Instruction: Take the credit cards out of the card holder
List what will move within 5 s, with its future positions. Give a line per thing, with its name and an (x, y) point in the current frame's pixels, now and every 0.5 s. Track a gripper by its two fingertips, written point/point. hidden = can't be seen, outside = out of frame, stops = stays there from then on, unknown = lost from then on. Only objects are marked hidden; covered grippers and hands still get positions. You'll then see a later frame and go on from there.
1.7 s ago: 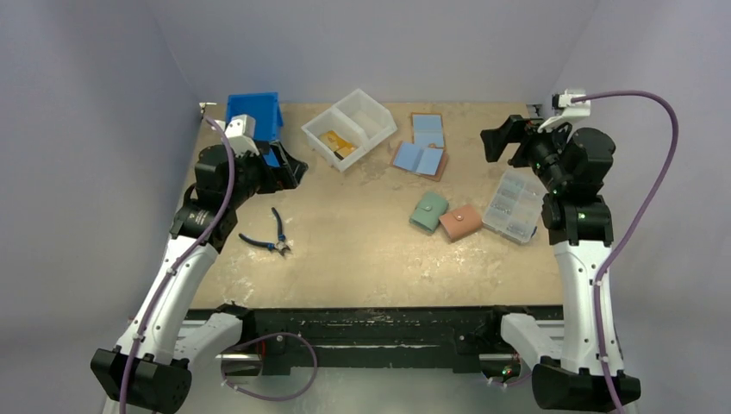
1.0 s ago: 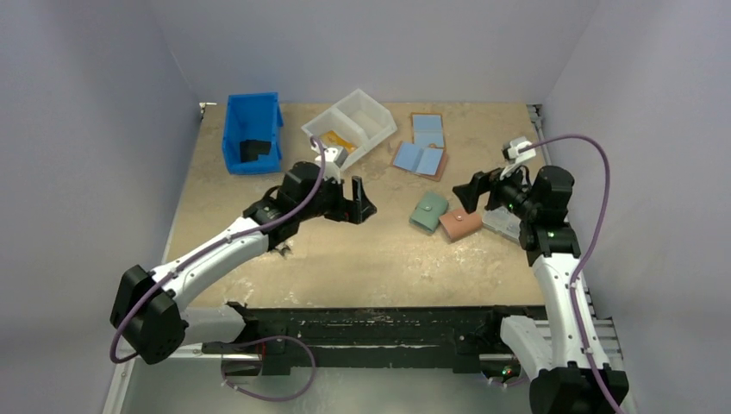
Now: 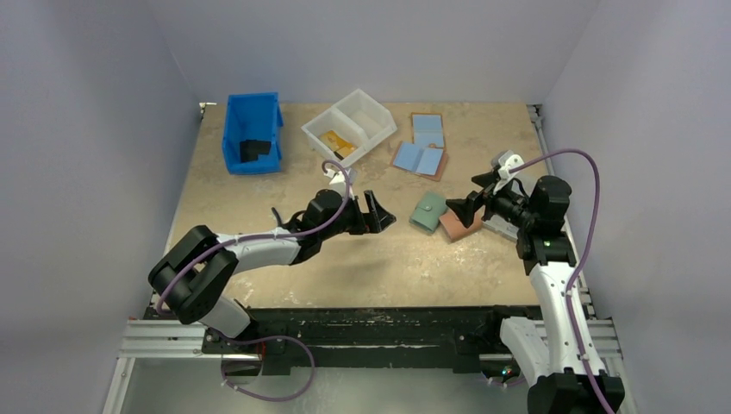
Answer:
green card holder: (429, 212) (429, 212) (429, 212) (430, 211) (431, 210) (431, 210) (421, 218) (390, 235) (369, 246) stops
robot's left gripper: (371, 218)/(394, 218) (379, 217)/(401, 217) (402, 215)/(414, 214) (409, 218)/(416, 216) (413, 216)/(420, 213) (414, 215)/(421, 212) (413, 215)/(414, 215) (369, 243)/(370, 242) (337, 250)/(352, 246) (336, 232)/(356, 233) (341, 226)/(362, 230)
robot's right gripper: (447, 199)/(472, 178) (449, 198)/(475, 177) (449, 199)/(474, 178) (449, 198)/(474, 177) (448, 200)/(474, 179) (448, 200)/(474, 179) (448, 200)/(474, 179) (438, 217)/(455, 193) (429, 237)/(439, 210) stops

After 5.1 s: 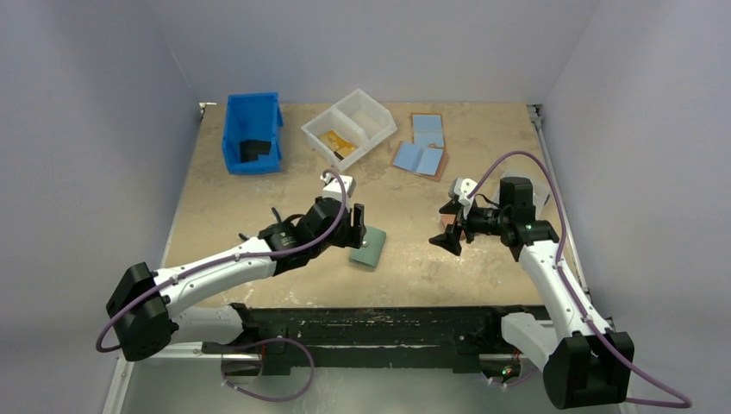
robot's left gripper: (343, 224)/(364, 229) (353, 232)/(374, 239) (357, 234)/(376, 241) (360, 239)/(372, 244) (359, 236)/(370, 241) (360, 234)/(363, 236) (355, 239)/(358, 239) (361, 241)/(363, 242) (375, 232)/(376, 232) (376, 231)/(377, 231) (363, 239)/(371, 242)
robot's right gripper: (429, 239)/(439, 211) (429, 239)/(439, 211) (429, 239)/(439, 211) (429, 239)/(439, 211) (429, 239)/(439, 211) (429, 239)/(439, 211) (429, 240)/(438, 212) (421, 246)/(428, 218) (413, 236)/(420, 215) stops

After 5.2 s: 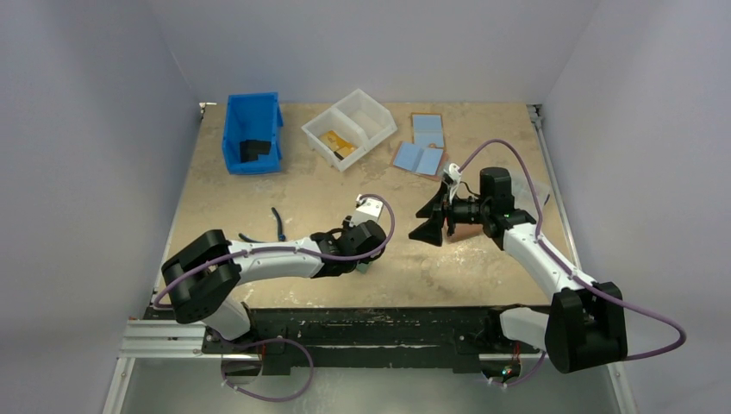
green card holder: (364, 253) (362, 250) (362, 246) (361, 250) (362, 251) (363, 251) (367, 253) (375, 255) (387, 264) (376, 258) (371, 253)
robot's left gripper: (355, 241)/(365, 245) (354, 241)/(363, 244) (352, 236)/(354, 237) (353, 241)/(354, 241) (358, 241)/(359, 241) (346, 236)/(348, 236) (347, 237)/(348, 237) (369, 236)/(370, 236) (372, 236)/(373, 236) (331, 238)/(332, 238) (309, 251)/(316, 250)
robot's right gripper: (409, 234)/(416, 215) (408, 235)/(415, 216) (405, 240)/(411, 219) (376, 230)/(385, 217) (375, 241)/(378, 238) (379, 241)/(379, 241) (385, 232)/(393, 217) (404, 223)/(410, 207) (405, 231)/(408, 214) (404, 234)/(405, 216) (395, 249)/(395, 232)

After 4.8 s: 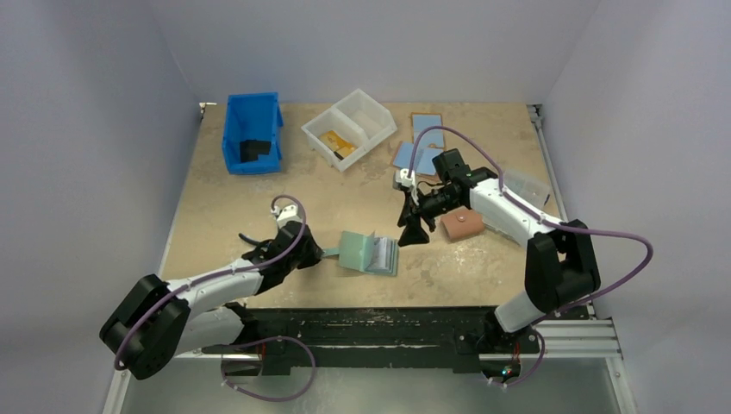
robot's left gripper: (317, 251)/(320, 250) (308, 227)/(331, 224) (342, 245)/(358, 250) (361, 260)/(375, 265) (354, 254)/(358, 254) (350, 256)/(354, 256) (365, 258)/(371, 257) stops
robot's right gripper: (398, 244)/(397, 225) (384, 245)/(384, 244) (365, 249)/(365, 247) (352, 250)/(354, 245) (367, 239)/(368, 233) (383, 246)/(383, 242) (385, 249)/(386, 246) (385, 249)/(385, 246) (383, 249)/(384, 246) (384, 250)/(384, 249) (389, 237)/(389, 237)

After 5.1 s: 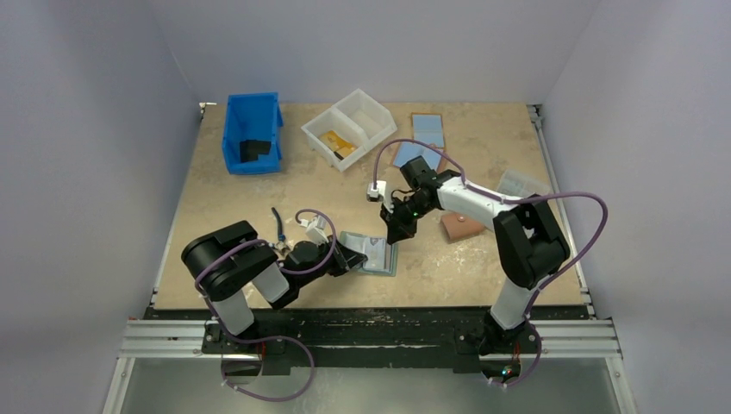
green card holder: (369, 254) (369, 254) (367, 254) (364, 255) (362, 256) (358, 256) (356, 257) (354, 259) stops
robot's left gripper: (365, 256)/(366, 256) (366, 256)/(366, 256) (365, 258)/(369, 256) (366, 258)/(366, 257) (361, 258)/(362, 258) (355, 260)/(356, 259) (353, 262)/(353, 261) (352, 263)/(353, 262) (350, 263)/(351, 263) (351, 267)/(353, 265) (351, 270)/(353, 268)
robot's right gripper: (387, 242)/(387, 242) (384, 251)/(384, 251) (382, 251)/(382, 251) (381, 251)/(381, 251) (377, 251)/(377, 250) (373, 251)/(373, 249) (371, 252)/(371, 249) (370, 252)/(370, 249) (369, 252)/(369, 250) stops

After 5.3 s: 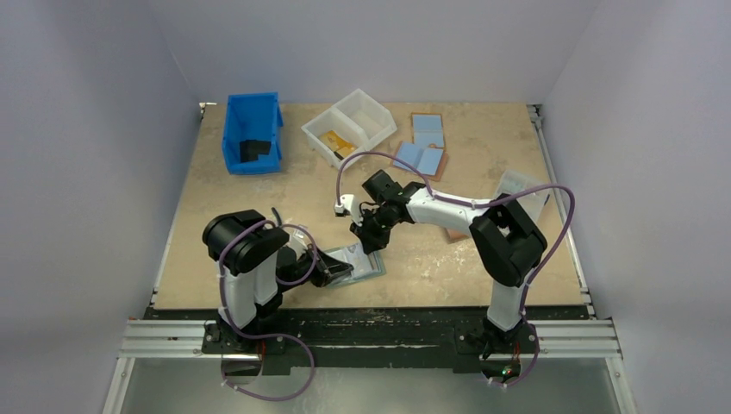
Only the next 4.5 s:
robot's right gripper: (366, 253)/(366, 251) (363, 251)/(364, 247) (362, 254)/(364, 243) (384, 260)/(383, 237) (388, 258)/(383, 231) (383, 266)/(377, 241) (380, 266)/(376, 252) (378, 264)/(376, 257) stops

